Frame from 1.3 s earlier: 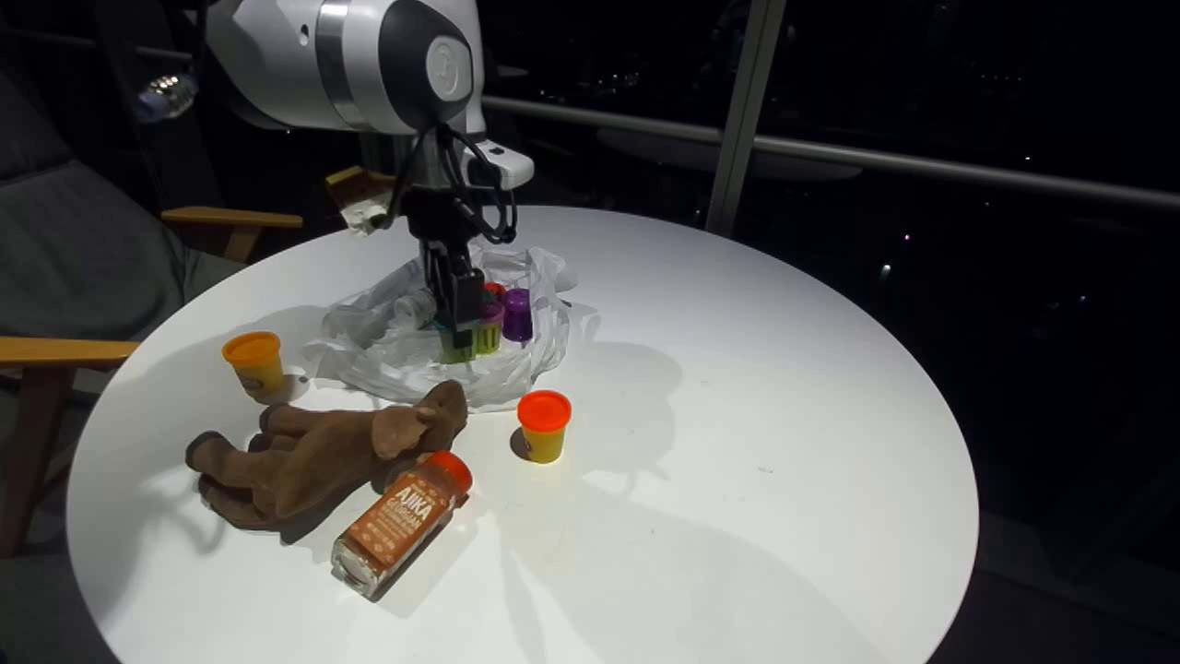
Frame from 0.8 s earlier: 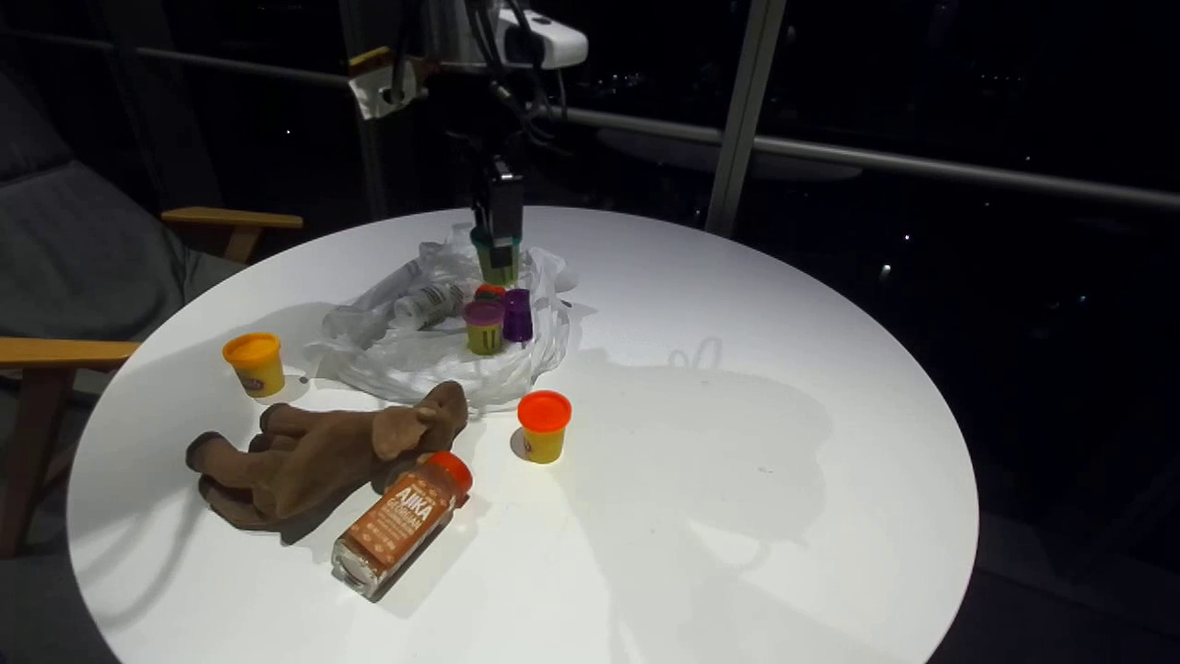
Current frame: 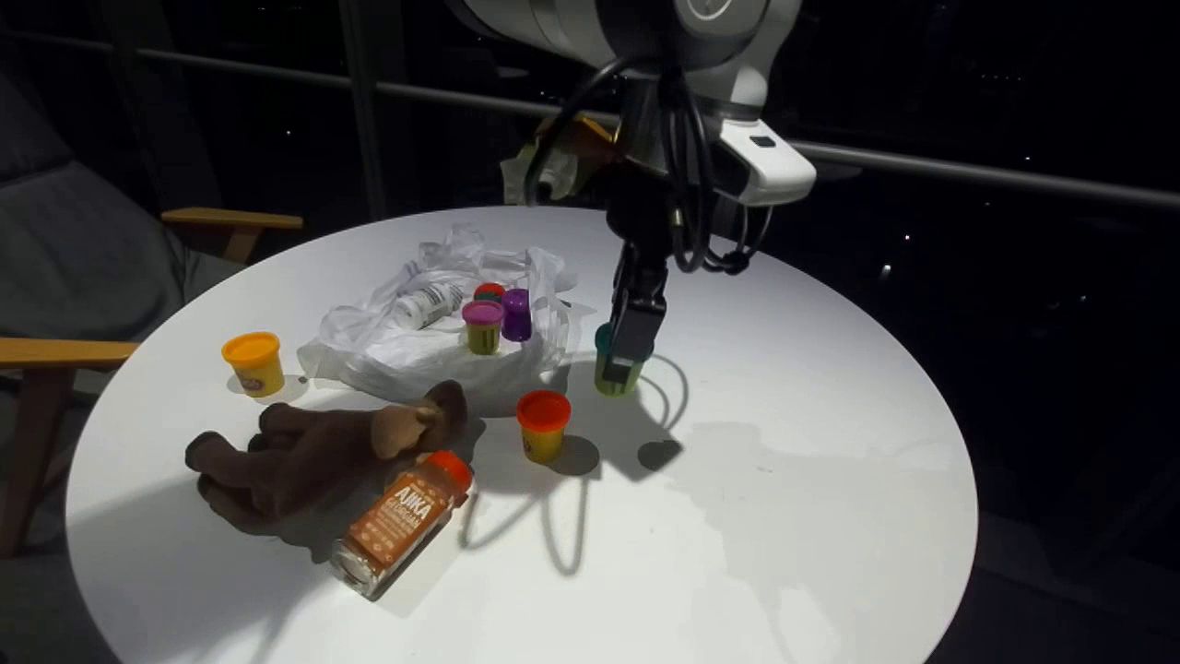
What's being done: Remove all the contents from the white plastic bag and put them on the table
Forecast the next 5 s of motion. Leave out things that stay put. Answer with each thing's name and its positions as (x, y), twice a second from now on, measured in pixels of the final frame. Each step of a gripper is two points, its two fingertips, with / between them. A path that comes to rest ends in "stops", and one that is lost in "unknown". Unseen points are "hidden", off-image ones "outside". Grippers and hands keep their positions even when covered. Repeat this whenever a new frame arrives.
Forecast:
green tub with teal lid: (619, 360) (610, 401) (601, 441) (592, 480) stops
green tub with pink lid: (483, 326) (483, 326) (483, 326) (483, 326) (483, 326) (483, 326) (483, 326) (483, 326) (481, 324) (466, 309) (339, 279)
gripper: (617, 380)/(616, 348) (577, 461)/(585, 423) (572, 504)/(582, 464) (594, 416)/(600, 354) (460, 229)/(451, 194) (463, 255)/(444, 224) (491, 304)/(466, 273) (501, 325)/(475, 295) (493, 333)/(478, 313) (480, 312)/(467, 295) (346, 277)/(338, 260)

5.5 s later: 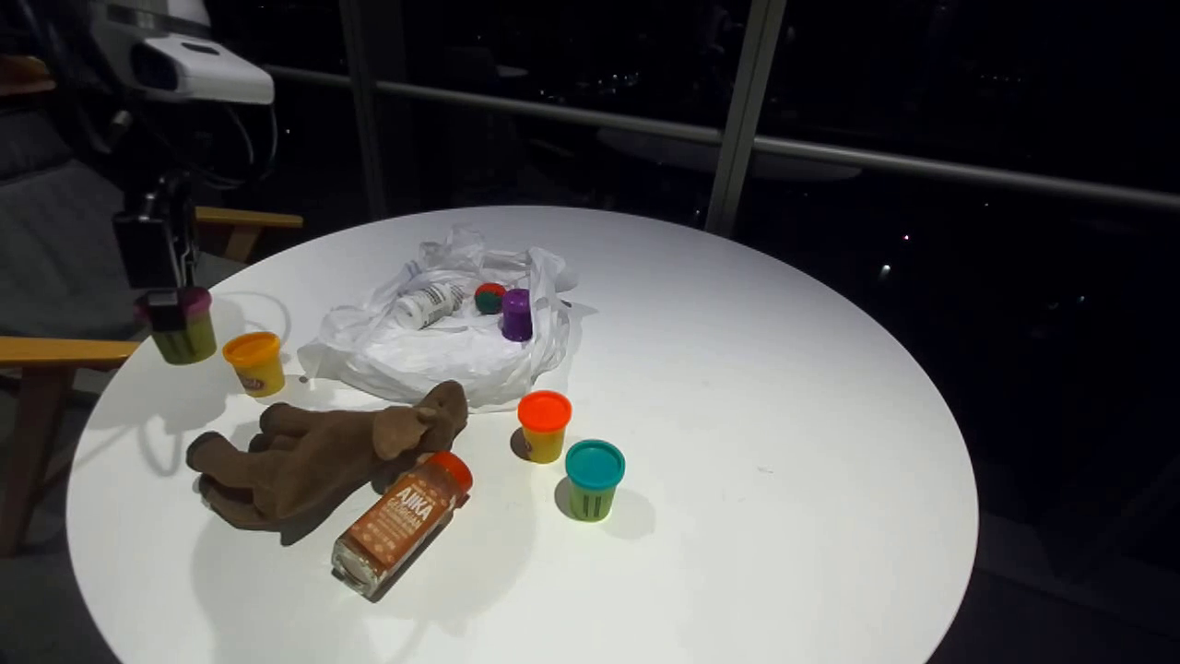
green tub with pink lid: (179, 325) (220, 352) (262, 380) (278, 388) stops
gripper: (178, 325)/(186, 303) (177, 377)/(188, 348) (263, 397)/(269, 367) (276, 397)/(279, 368) (293, 368)/(297, 320) (340, 288)/(330, 251) (358, 315)/(336, 288) (393, 302)/(364, 281) (432, 281)/(403, 261) (461, 272)/(431, 252) (473, 285)/(442, 264)

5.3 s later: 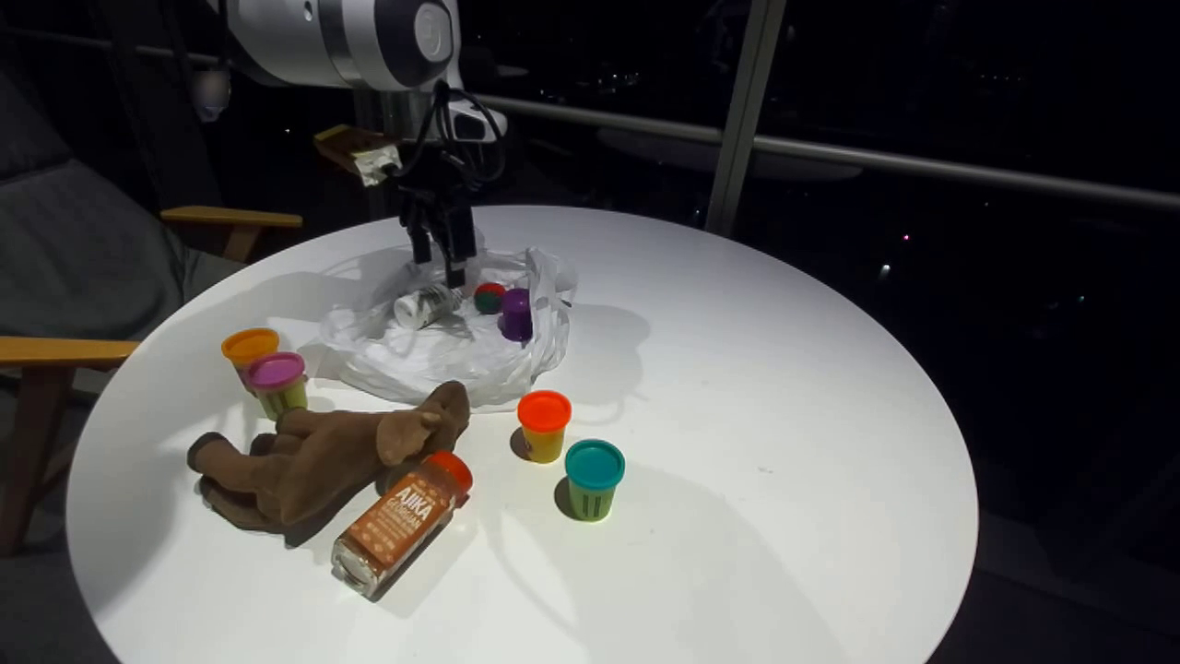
white pill bottle: (428, 304) (428, 304) (428, 304) (428, 305) (428, 307) (431, 302) (460, 245) (509, 253) (521, 292) (547, 312) (587, 302)
gripper: (458, 285)/(426, 264) (443, 303)/(410, 280) (454, 309)/(421, 286) (449, 318)/(415, 296) (441, 328)/(416, 312) (440, 324)/(422, 312) (461, 262)/(444, 250) (503, 278)/(491, 258) (506, 330)/(505, 303) (534, 341)/(537, 311) (575, 327)/(576, 300)

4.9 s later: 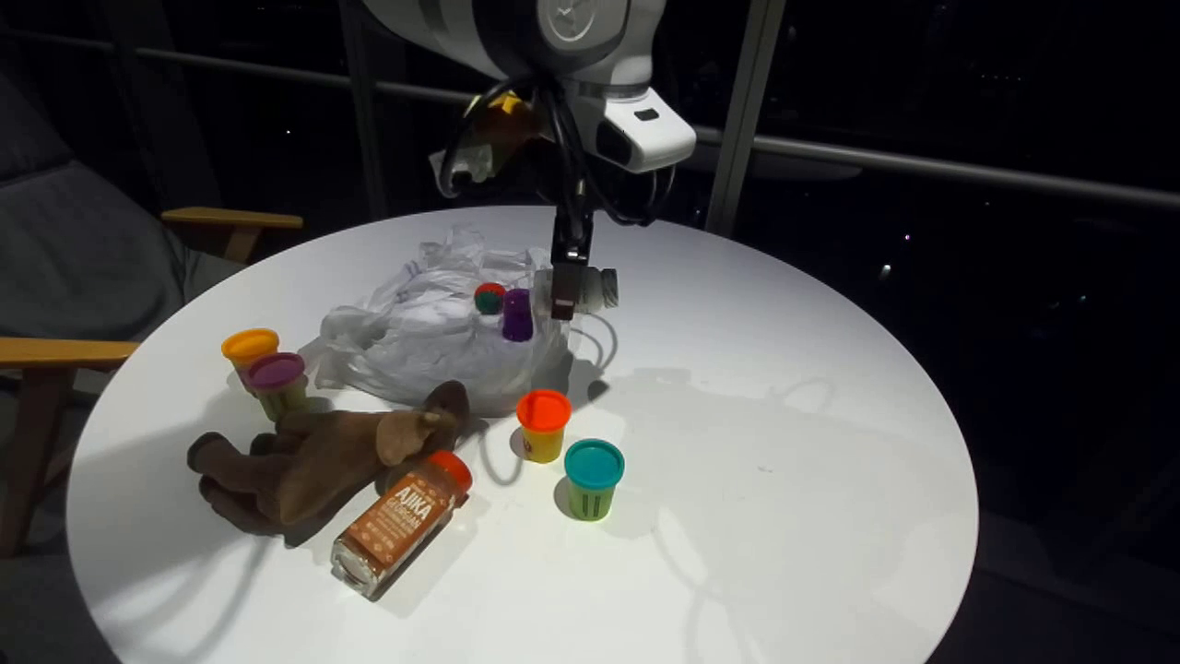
white pill bottle: (577, 290) (615, 336) (603, 374) (594, 383) stops
purple tub: (518, 315) (518, 315) (518, 315) (518, 315) (518, 315) (518, 315) (518, 315) (518, 315) (518, 315) (520, 293) (534, 278)
gripper: (564, 319)/(566, 291) (604, 365)/(605, 339) (590, 394)/(592, 366) (599, 369)/(602, 325) (524, 226)/(526, 187) (474, 275)/(473, 239) (493, 327)/(487, 293) (521, 321)/(512, 290) (528, 322)/(521, 299) (528, 314)/(523, 298) (533, 245)/(528, 229)

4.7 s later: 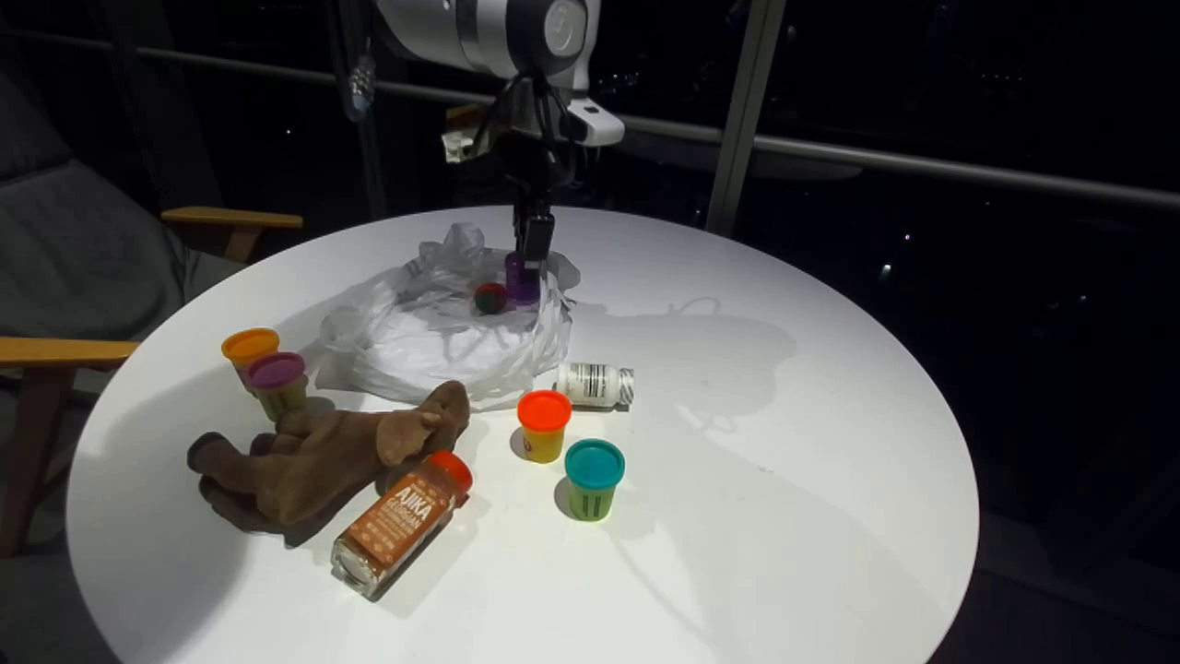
purple tub: (522, 278) (546, 278) (571, 280) (610, 307) (623, 330) (629, 367) (636, 395) (636, 407) (636, 419) stops
gripper: (529, 285)/(524, 269) (532, 237)/(530, 218) (571, 297)/(584, 268) (625, 353)/(648, 313) (614, 329)/(628, 295) (634, 384)/(643, 354) (624, 418)/(636, 388) (635, 434)/(648, 400) (631, 326)/(640, 276) (459, 227)/(459, 195) (473, 295)/(464, 264)

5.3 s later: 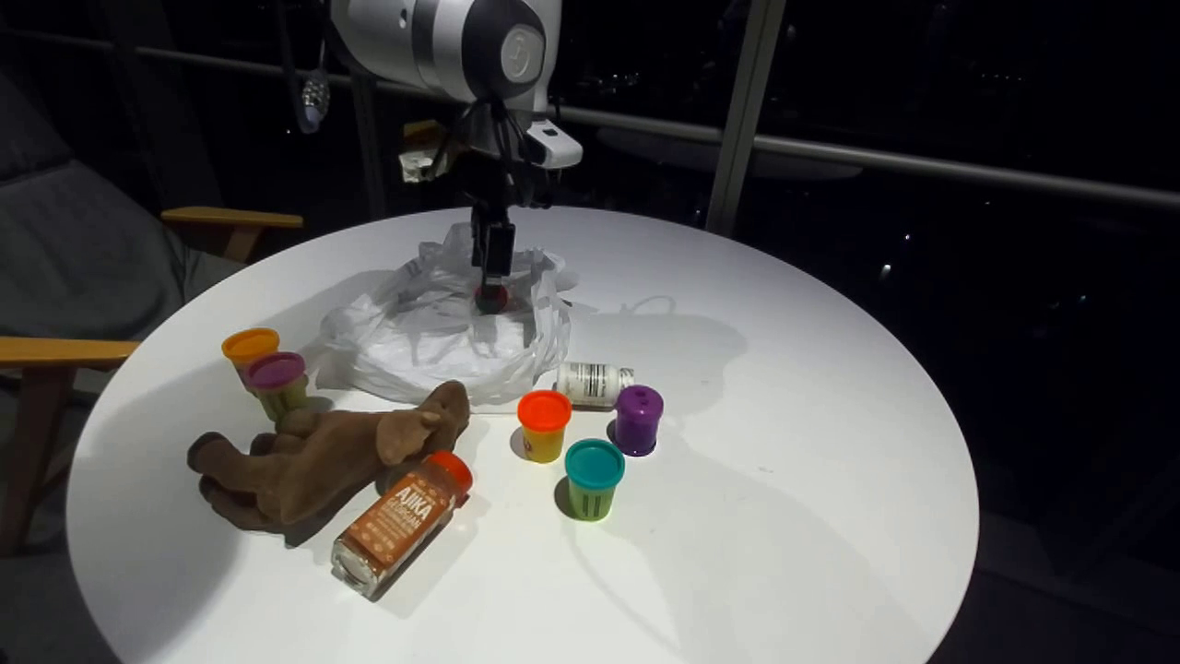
red and green toy strawberry: (490, 297) (490, 297) (490, 297) (492, 297) (494, 275) (463, 265) (431, 255) (390, 260) (313, 325) (237, 384) (163, 356)
gripper: (490, 300)/(480, 269) (490, 304)/(479, 274) (500, 311)/(489, 284) (501, 310)/(495, 294) (503, 289)/(496, 273) (467, 227)/(460, 214) (438, 225)/(434, 208) (408, 273)/(412, 251) (334, 348)/(350, 318) (233, 411)/(264, 370) (149, 382)/(180, 341)

